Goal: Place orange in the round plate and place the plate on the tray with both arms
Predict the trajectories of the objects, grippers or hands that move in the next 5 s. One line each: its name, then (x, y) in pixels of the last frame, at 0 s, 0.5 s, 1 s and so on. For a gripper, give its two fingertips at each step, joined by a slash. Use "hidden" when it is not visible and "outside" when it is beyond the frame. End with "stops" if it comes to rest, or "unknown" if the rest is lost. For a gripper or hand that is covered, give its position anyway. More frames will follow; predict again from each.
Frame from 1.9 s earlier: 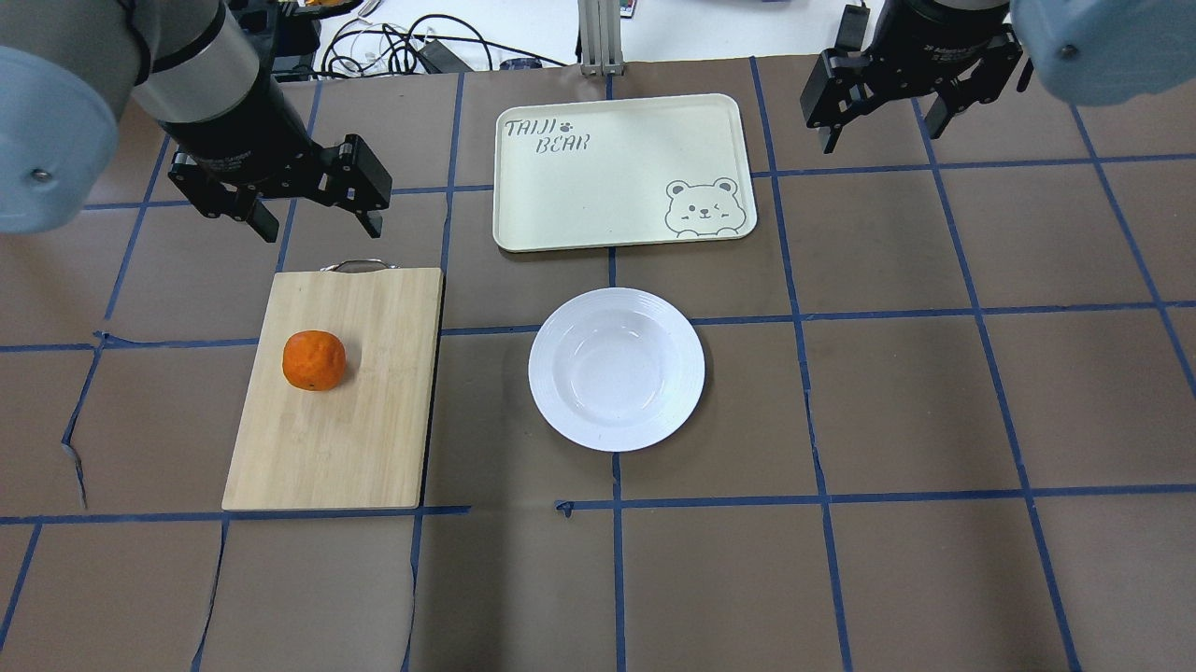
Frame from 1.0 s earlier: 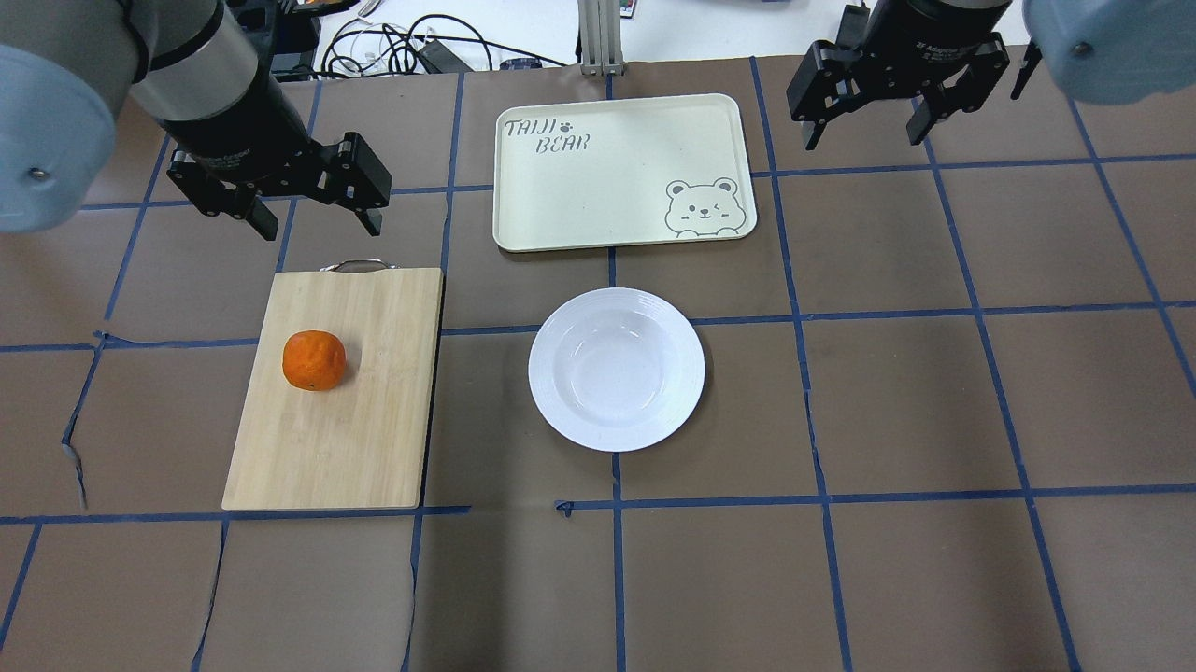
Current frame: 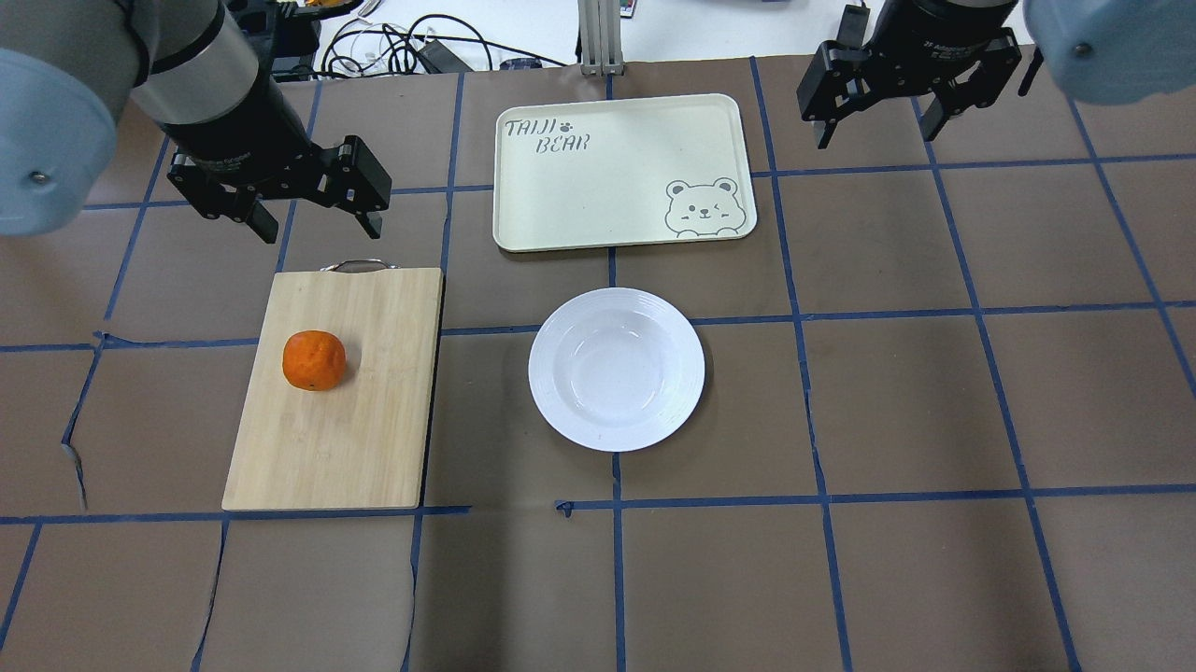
orange: (314, 360) (314, 360) (314, 360) (314, 360) (314, 360) (323, 355) (400, 316) (556, 335) (610, 364) (600, 364) (600, 364)
robot's left gripper: (277, 236)/(372, 231) (272, 237)/(367, 232) (255, 250)/(337, 238) (275, 296)/(345, 294) (290, 357)/(356, 350) (296, 364)/(346, 356) (371, 328)/(423, 314) (558, 350)/(610, 336) (579, 369)/(645, 352) (497, 250)/(569, 221) (388, 166)/(479, 144)
robot's right gripper: (823, 140)/(921, 134) (823, 139)/(921, 133) (823, 139)/(921, 133) (821, 149)/(919, 143) (820, 158)/(916, 151) (820, 159)/(916, 152) (820, 159)/(916, 153) (819, 162)/(915, 156) (820, 163)/(915, 158) (807, 198)/(896, 194) (739, 279)/(813, 288)

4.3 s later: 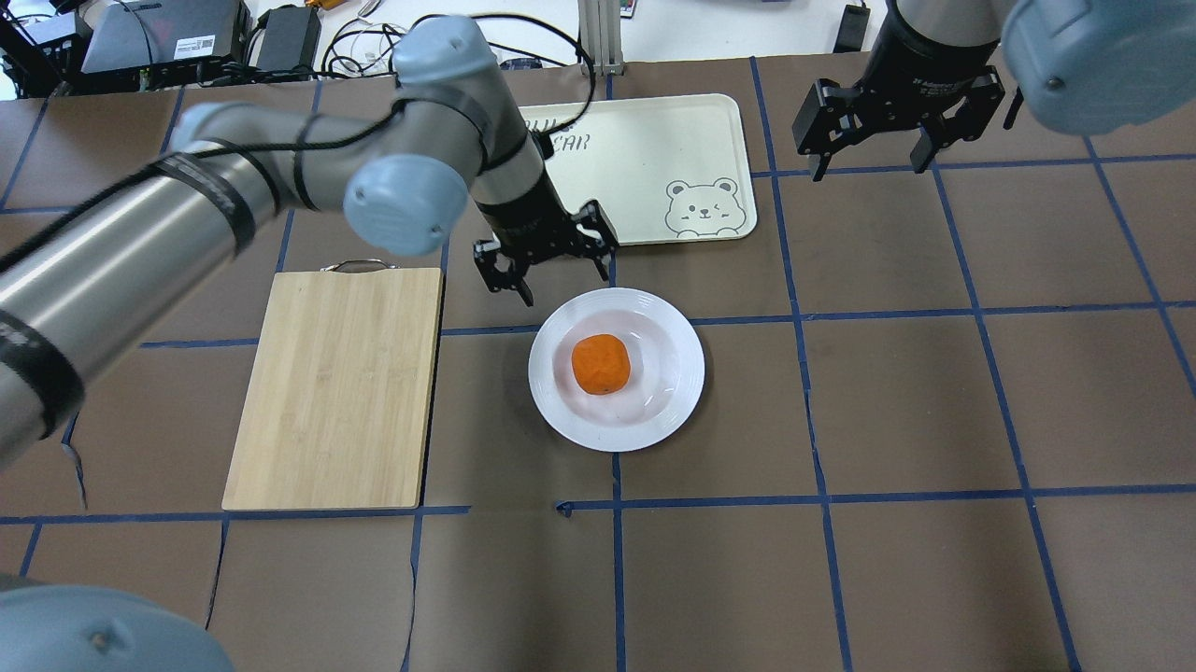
orange: (600, 364) (600, 364) (600, 364) (600, 364) (599, 364) (595, 364) (589, 360) (586, 355) (576, 331) (590, 258) (600, 171)
round white plate: (617, 370) (617, 370) (617, 370) (617, 370) (616, 370) (614, 369) (608, 368) (606, 362) (608, 336) (624, 262) (629, 170)
robot's left gripper: (537, 301)/(605, 277) (429, 179)/(513, 148) (342, 193)/(438, 182) (333, 196)/(428, 186) stops
robot's right gripper: (818, 174)/(911, 167) (765, 254)/(844, 257) (694, 328)/(761, 342) (654, 352)/(713, 372) (635, 361)/(692, 387) (634, 370)/(691, 397) (637, 377)/(677, 396) (653, 376)/(660, 379) (660, 351)/(665, 353) (674, 283)/(678, 286) (674, 176)/(678, 178)

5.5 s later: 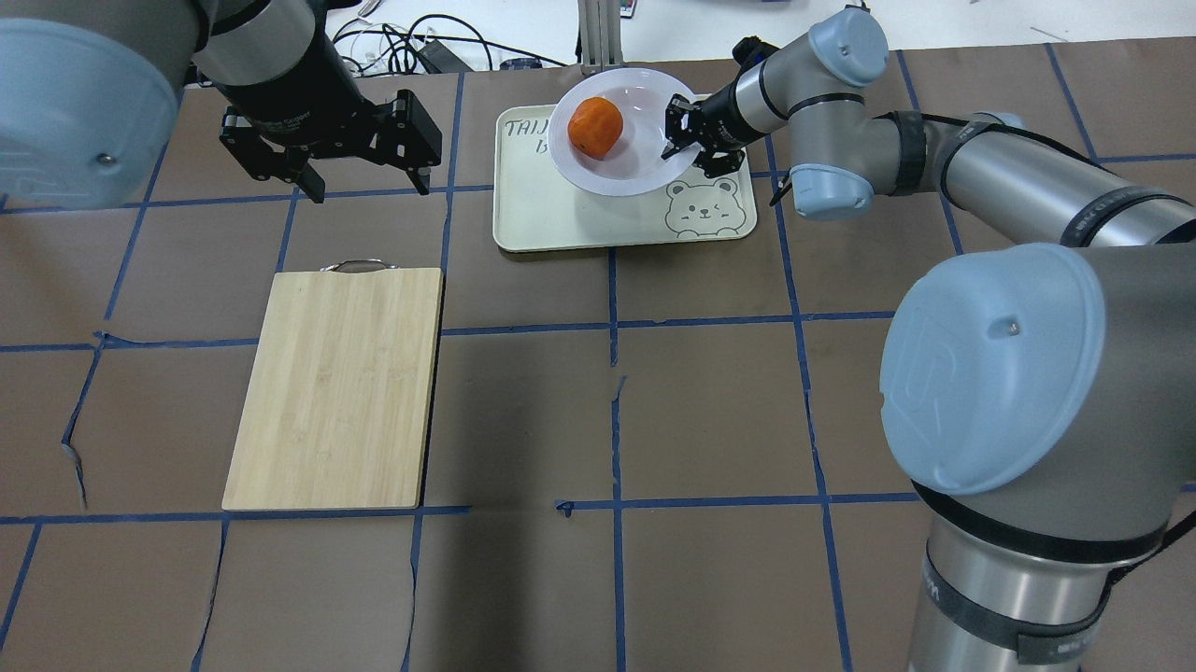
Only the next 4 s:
orange: (594, 127) (596, 143) (592, 149) stops
robot's right gripper: (668, 152)/(672, 154) (670, 155)/(681, 165) (682, 134)/(731, 166) (743, 118)/(813, 130) (796, 122)/(883, 119) (821, 118)/(914, 111) (830, 109)/(926, 101) (833, 119)/(930, 110) (829, 123)/(924, 115)

